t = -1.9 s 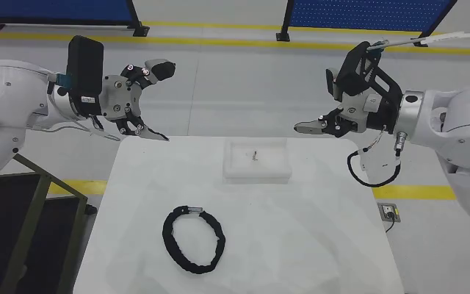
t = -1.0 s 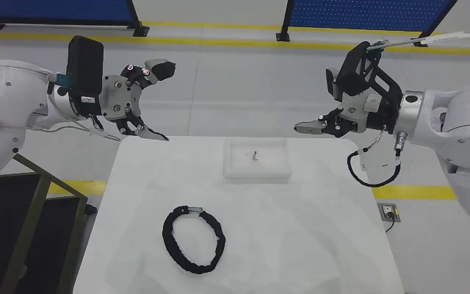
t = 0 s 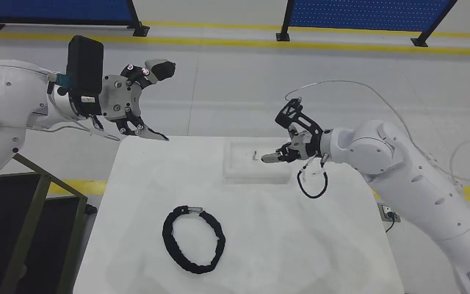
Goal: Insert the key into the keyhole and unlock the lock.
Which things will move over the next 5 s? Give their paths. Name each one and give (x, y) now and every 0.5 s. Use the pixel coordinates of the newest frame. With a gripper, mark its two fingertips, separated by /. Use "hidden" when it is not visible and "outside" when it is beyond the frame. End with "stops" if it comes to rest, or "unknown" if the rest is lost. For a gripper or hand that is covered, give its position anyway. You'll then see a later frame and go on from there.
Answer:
robot's right gripper: (261, 162)/(284, 133) (245, 163)/(275, 148) (236, 158)/(268, 148) (234, 157)/(266, 148) (232, 160)/(265, 150) (235, 170)/(268, 158) (243, 163)/(261, 156) (242, 162)/(257, 157) (245, 161)/(258, 156) (251, 159)/(256, 157) (255, 151)/(256, 151)

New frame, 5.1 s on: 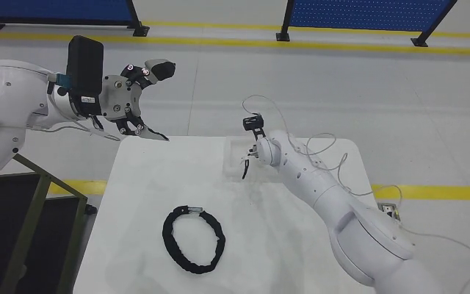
small silver key: hidden (250, 148) (249, 163) (256, 170) (259, 173) stops
robot's left gripper: (172, 62)/(170, 141) (172, 62)/(170, 141) (172, 62)/(170, 141) (172, 62)/(170, 141) (172, 62)/(170, 141) (175, 84)/(174, 152) (181, 135)/(178, 191) (183, 162)/(180, 207) (189, 181)/(185, 222) (189, 181)/(185, 222) (192, 190)/(185, 232)
robot's right gripper: (255, 150)/(256, 150) (250, 152)/(251, 152) (248, 165)/(249, 165) (259, 175)/(259, 175) stops

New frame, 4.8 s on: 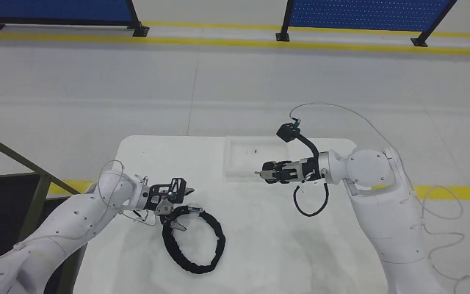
small silver key: (259, 173) (259, 173) (259, 173) (259, 173) (259, 173) (247, 190) (240, 198) (237, 202) (232, 211) (240, 212) (245, 208)
black chain lock: (194, 240) (194, 240) (196, 239) (197, 238) (199, 237) (208, 229) (216, 220) (216, 216) (216, 212) (222, 214) (230, 219)
robot's left gripper: (192, 189)/(186, 231) (193, 191)/(185, 233) (198, 195)/(192, 227) (195, 209)/(195, 210) (208, 202)/(208, 203) (217, 196)/(217, 197) (217, 199)/(217, 200) (217, 199)/(217, 200) (220, 192)/(220, 193) (227, 194)/(227, 195) (236, 199)/(236, 200)
robot's right gripper: (259, 175)/(260, 175) (259, 175)/(260, 175) (259, 175)/(260, 175) (259, 175)/(260, 175) (259, 175)/(260, 175) (246, 195)/(247, 195) (241, 198)/(241, 198) (240, 199)/(241, 199) (232, 213)/(233, 213) (244, 212)/(244, 212) (247, 208)/(248, 207)

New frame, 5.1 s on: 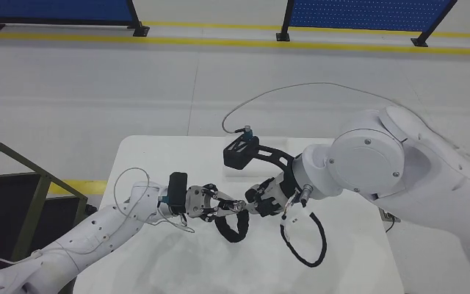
small silver key: (245, 207) (242, 208) (243, 208) (243, 207) (243, 206) (243, 205) (240, 203) (260, 216) (280, 218) (283, 218) (283, 218)
black chain lock: (232, 220) (236, 219) (236, 219) (236, 219) (236, 219) (236, 218) (236, 218) (233, 211) (221, 194) (212, 196) (209, 198)
robot's left gripper: (238, 200)/(238, 201) (242, 202)/(242, 203) (244, 202)/(244, 203) (244, 202)/(244, 203) (244, 203)/(244, 204) (243, 199)/(243, 200) (243, 198)/(243, 199) (240, 187)/(240, 188) (225, 173)/(225, 174) (214, 174)/(214, 174) (209, 176)/(209, 177)
robot's right gripper: (248, 209)/(248, 208) (247, 214)/(248, 213) (247, 211)/(247, 210) (248, 208)/(249, 208) (247, 208)/(248, 208) (243, 206)/(244, 205) (240, 206)/(243, 202) (223, 205)/(252, 179) (236, 189)/(267, 164) (255, 204)/(284, 189) (256, 210)/(288, 206)

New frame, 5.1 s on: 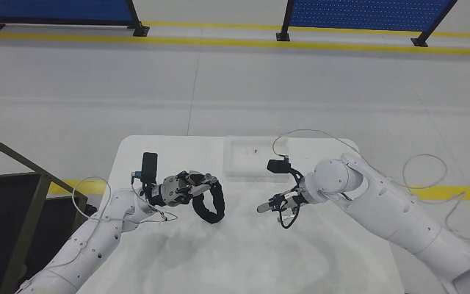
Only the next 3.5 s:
robot's right gripper: (256, 210)/(288, 206) (262, 218)/(294, 208) (264, 219)/(297, 209) (263, 221)/(295, 213) (267, 219)/(284, 215) (272, 219)/(283, 217) (274, 220)/(279, 220) (274, 216)/(274, 216)

